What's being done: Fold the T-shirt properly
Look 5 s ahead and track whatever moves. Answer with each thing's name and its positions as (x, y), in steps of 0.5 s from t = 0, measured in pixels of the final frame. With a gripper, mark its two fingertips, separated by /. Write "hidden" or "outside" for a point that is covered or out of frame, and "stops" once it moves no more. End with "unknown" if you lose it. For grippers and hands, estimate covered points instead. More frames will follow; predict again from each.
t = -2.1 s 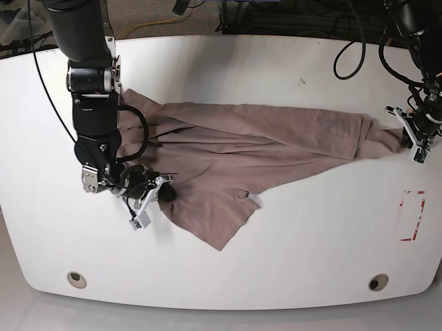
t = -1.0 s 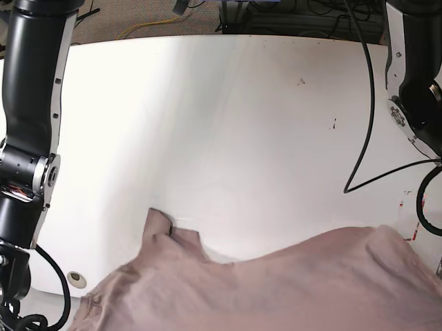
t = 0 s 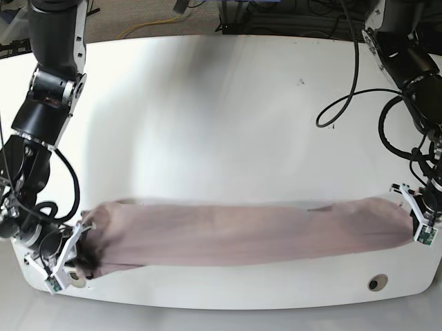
mauve T-shirt: (242, 234) (231, 193) (231, 176) (233, 157) (235, 144) stops
robot's left gripper: (420, 240)/(419, 240) (388, 172)/(387, 172) (395, 126)/(394, 126) (388, 98)/(387, 98) (385, 77)/(385, 77) (393, 98)/(381, 92) (404, 131)/(391, 124) (401, 139)/(388, 133) (402, 183)/(386, 178) (404, 204)/(380, 207) (374, 197)/(352, 200)
robot's right gripper: (85, 267)/(85, 267) (90, 180)/(90, 180) (98, 124)/(98, 125) (105, 93)/(105, 93) (108, 86)/(97, 89) (85, 131)/(60, 130) (96, 189)/(77, 184) (103, 193)/(85, 186) (129, 199)/(115, 194) (122, 195)/(122, 194) (123, 195)/(122, 195)

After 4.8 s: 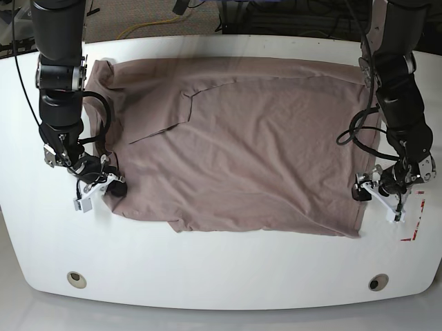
mauve T-shirt: (235, 143) (235, 143) (235, 143) (237, 168) (239, 193) (239, 213) (235, 225) (232, 238) (231, 194) (233, 166) (239, 147)
robot's left gripper: (382, 198)/(359, 201) (367, 199)/(345, 203) (347, 199)/(347, 199) (358, 197)/(357, 197) (373, 225)/(373, 225) (398, 276)/(397, 276) outside (410, 290)/(409, 289) (390, 212)/(389, 211) (375, 141)/(374, 140) (389, 113)/(389, 113)
robot's right gripper: (123, 195)/(123, 194) (123, 195)/(122, 195) (123, 196)/(123, 196) (125, 201)/(125, 201) (112, 232)/(111, 232) (89, 311)/(88, 311) outside (60, 297)/(60, 297) (82, 207)/(81, 208) (93, 159)/(92, 159) (100, 116)/(99, 117)

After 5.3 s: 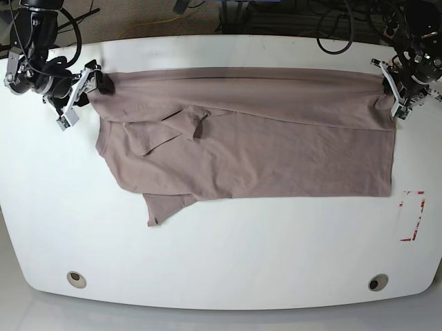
mauve T-shirt: (243, 135) (250, 127) (251, 124) stops
robot's left gripper: (398, 103)/(388, 98) (417, 102)/(397, 92) (405, 104)/(386, 93) (391, 98)/(373, 84) (397, 91)/(379, 78) (394, 94)/(376, 81) (394, 94)/(376, 81) (394, 94)/(376, 81) (394, 94)/(376, 81) (394, 94)/(376, 80) (394, 102)/(376, 88)
robot's right gripper: (109, 93)/(89, 102) (95, 90)/(73, 98) (109, 84)/(88, 91) (118, 81)/(101, 84) (97, 86)/(80, 90) (143, 121)/(121, 129) (161, 131)/(142, 138) (156, 144)/(155, 144) (152, 172)/(152, 172) (153, 175)/(136, 179) (135, 194)/(115, 195)

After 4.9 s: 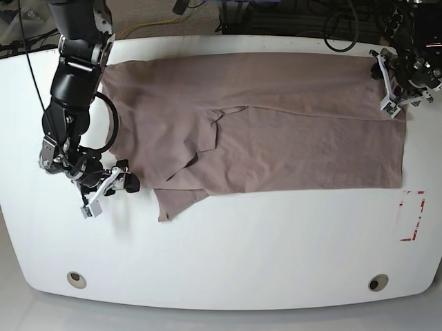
mauve T-shirt: (252, 123) (252, 123) (252, 123) (252, 123) (252, 123) (252, 131) (252, 139) (246, 150) (241, 137) (235, 127) (239, 114)
robot's left gripper: (393, 96)/(375, 83) (397, 123)/(378, 110) (416, 145)/(395, 135) (425, 178)/(404, 181) (420, 181)/(398, 188) (397, 185)/(377, 189) (380, 189)/(379, 189) (383, 198)/(382, 198) (374, 168)/(373, 168) (373, 136)/(372, 136) (377, 123)/(376, 123)
robot's right gripper: (136, 188)/(115, 190) (164, 206)/(145, 204) (170, 208)/(169, 208) (170, 209)/(169, 209) (170, 208)/(168, 208) (170, 208)/(168, 208) (164, 221)/(163, 221) (139, 246)/(137, 247) (132, 198)/(131, 199) (149, 140)/(147, 140) (132, 124)/(130, 125)

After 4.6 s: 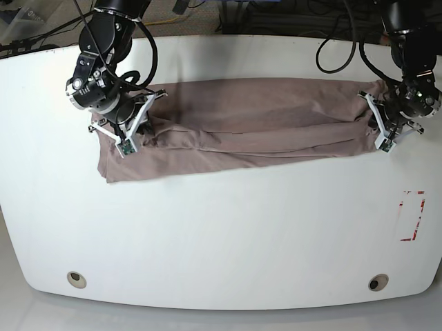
mauve T-shirt: (233, 126) (241, 111) (245, 100) (243, 96) (241, 96) (235, 114) (229, 132) (229, 135) (231, 135) (233, 134) (223, 134)
robot's left gripper: (373, 133)/(372, 132) (381, 124)/(380, 124) (396, 117)/(395, 116) (405, 100)/(385, 89) (393, 114)/(372, 102) (392, 94)/(372, 82) (371, 126)/(351, 117) (396, 137)/(371, 133) (387, 128)/(368, 131) (361, 128)/(358, 128) (326, 140)/(322, 137)
robot's right gripper: (148, 132)/(146, 132) (129, 122)/(127, 122) (127, 103)/(125, 103) (135, 90)/(114, 94) (135, 109)/(107, 114) (127, 108)/(120, 108) (118, 147)/(111, 146) (119, 149)/(112, 148) (119, 145)/(112, 145) (122, 145)/(115, 145) (123, 145)/(116, 144)

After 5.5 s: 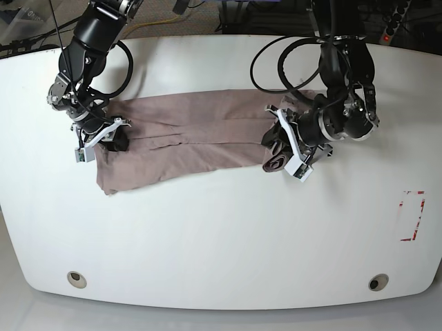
mauve T-shirt: (204, 136) (200, 136) (200, 136) (199, 135) (198, 134) (201, 133) (200, 140) (201, 151) (214, 147) (223, 147) (228, 148)
robot's left gripper: (272, 152)/(268, 150) (248, 157)/(239, 150) (215, 178)/(194, 156) (292, 155)/(270, 138) (295, 138)/(288, 134) (296, 129)/(290, 126) (291, 130)/(286, 127) (267, 137)/(262, 134) (251, 135)/(246, 132) (257, 138)/(247, 133) (306, 153)/(293, 145)
robot's right gripper: (123, 145)/(116, 144) (123, 145)/(116, 144) (123, 145)/(117, 144) (126, 148)/(102, 147) (91, 162)/(70, 151) (136, 151)/(122, 146) (113, 161)/(111, 161) (160, 169)/(158, 170) (229, 162)/(226, 164) (246, 152)/(221, 167) (231, 138)/(207, 154)

